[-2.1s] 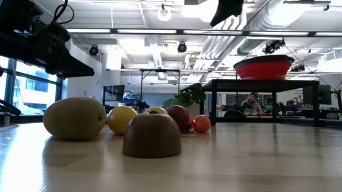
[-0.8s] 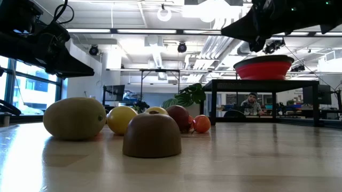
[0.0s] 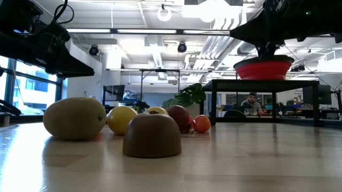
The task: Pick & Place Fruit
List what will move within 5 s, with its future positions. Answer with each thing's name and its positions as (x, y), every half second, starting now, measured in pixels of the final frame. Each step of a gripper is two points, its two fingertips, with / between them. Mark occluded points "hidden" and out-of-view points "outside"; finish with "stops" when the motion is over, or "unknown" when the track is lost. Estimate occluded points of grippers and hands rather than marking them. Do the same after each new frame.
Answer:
robot's right gripper: (229, 34)/(229, 34) (225, 49)/(225, 49) (207, 38)/(207, 38) (202, 49)/(202, 49) (193, 44)/(193, 44) (186, 71)/(186, 71) (185, 63)/(185, 63) (179, 61)/(178, 61) (184, 62)/(177, 64) (197, 81)/(188, 81) (194, 100)/(185, 101)

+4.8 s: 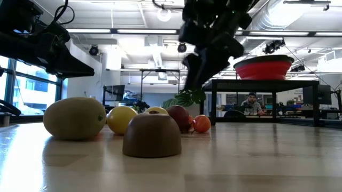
small red fruit: hidden hidden hidden hidden hidden hidden hidden hidden (203, 103) (206, 66) (218, 38)
robot's right gripper: (194, 88)/(185, 90) (202, 114)/(192, 113) (202, 115)/(192, 113) (202, 115)/(192, 113) (201, 115)/(193, 113) (204, 126)/(197, 124) (203, 126)/(196, 124) (204, 126)/(199, 124) (203, 113)/(199, 112) (203, 68)/(201, 67) (214, 34)/(216, 34)

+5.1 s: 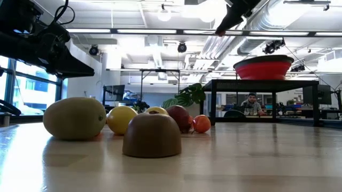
small red fruit: (221, 32) (236, 42) (247, 52) hidden hidden hidden hidden hidden hidden hidden hidden
robot's right gripper: (218, 32)/(220, 32) (233, 43)/(236, 41) (245, 54)/(249, 52) (248, 70)/(252, 68) (249, 73)/(255, 70) (250, 56)/(256, 53) (225, 20)/(227, 25) (210, 9)/(209, 16) (199, 43)/(197, 50) (204, 74)/(199, 78) (193, 67)/(191, 73)

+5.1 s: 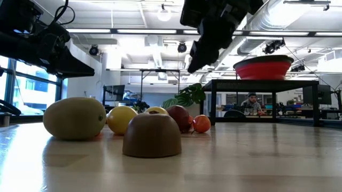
small red-orange fruit: (201, 124) (201, 124) (201, 124) (201, 124) (201, 124) (201, 124) (201, 124) (201, 124) (202, 124) (207, 124) (205, 90)
robot's right gripper: (191, 65)/(188, 71) (183, 67)/(182, 71) (190, 79)/(187, 83) (200, 111)/(197, 111) (201, 117)/(197, 117) (200, 127)/(197, 125) (200, 130)/(197, 127) (200, 129)/(197, 127) (199, 129)/(197, 127) (203, 130)/(200, 128) (204, 95)/(202, 98)

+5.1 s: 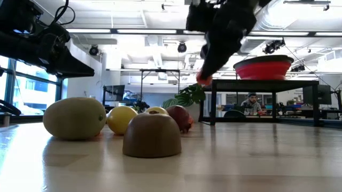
small red-orange fruit: (204, 78) (209, 34) (221, 30) (233, 43) (243, 46) (250, 56) hidden hidden hidden hidden hidden
robot's right gripper: (202, 79)/(200, 81) (206, 35)/(207, 39) (219, 32)/(221, 33) (230, 46)/(234, 44) (242, 49)/(246, 46) (248, 60)/(252, 59) (252, 71)/(257, 69) (251, 72)/(258, 69) (251, 59)/(257, 56) (227, 26)/(229, 29) (208, 8)/(208, 12)

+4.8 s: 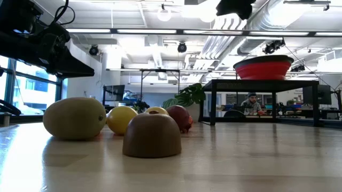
robot's left gripper: (93, 75)/(93, 73) (93, 75)/(93, 73) (93, 75)/(93, 73) (93, 76)/(92, 73) (93, 76)/(92, 74) (93, 75)/(93, 73) (93, 75)/(93, 72) (93, 75)/(93, 72) (93, 74)/(94, 71) (95, 71)/(95, 66) (94, 74)/(94, 70)
robot's right gripper: (215, 11)/(216, 15) outside/(198, 2) (193, 1)/(193, 2) (179, 17)/(179, 17) (198, 29)/(198, 29) (209, 26)/(209, 26) (208, 34)/(208, 35) (209, 36)/(209, 36) (209, 36)/(209, 36) (210, 39)/(210, 39) (208, 34)/(208, 34)

